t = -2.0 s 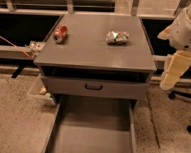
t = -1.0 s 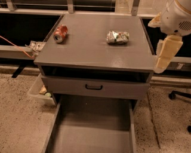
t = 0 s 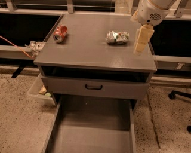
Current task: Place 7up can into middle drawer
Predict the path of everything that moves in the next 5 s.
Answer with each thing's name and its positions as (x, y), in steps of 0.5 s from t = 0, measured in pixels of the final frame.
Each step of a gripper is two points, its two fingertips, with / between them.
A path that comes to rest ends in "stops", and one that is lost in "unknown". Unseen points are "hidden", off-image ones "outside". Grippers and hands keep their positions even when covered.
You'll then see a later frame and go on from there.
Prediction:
crushed silver and green 7up can: (118, 38) (118, 38) (118, 38) (118, 38) (118, 38) (118, 38) (118, 38) (118, 38) (118, 38) (113, 37) (112, 36)
robot gripper with yellow fingers: (136, 54)/(131, 19) (134, 52)/(130, 18) (130, 48)/(130, 17) (125, 47)/(129, 17) (121, 46)/(130, 18) (120, 46)/(129, 19) (118, 46)/(127, 21) (117, 46)/(125, 23) (116, 47)/(123, 28) (117, 46)/(121, 33) (117, 44)/(121, 32)

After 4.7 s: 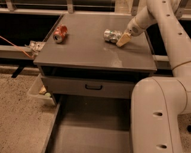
crushed silver and green 7up can: (114, 37) (111, 35) (110, 36) (112, 38) (118, 41) (117, 56) (116, 60) (117, 66) (119, 77) (118, 85) (117, 93)
robot gripper with yellow fingers: (118, 45)/(121, 34) (116, 43)/(120, 31) (116, 44)/(120, 31) (119, 46)/(122, 33) (126, 50)/(128, 34) (124, 65)/(125, 49) (123, 69)/(124, 53) (125, 76)/(124, 58) (127, 87)/(124, 68) (125, 95)/(123, 77) (123, 102)/(122, 86)

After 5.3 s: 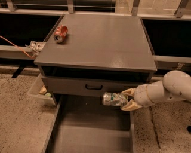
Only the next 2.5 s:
crushed silver and green 7up can: (115, 100) (115, 108) (113, 115) (113, 120) (113, 123) (113, 124)
robot gripper with yellow fingers: (122, 109)/(121, 93) (121, 117)/(121, 101) (119, 123)/(119, 109) (118, 128)/(119, 114) (118, 131)/(118, 117) (118, 132)/(118, 118)

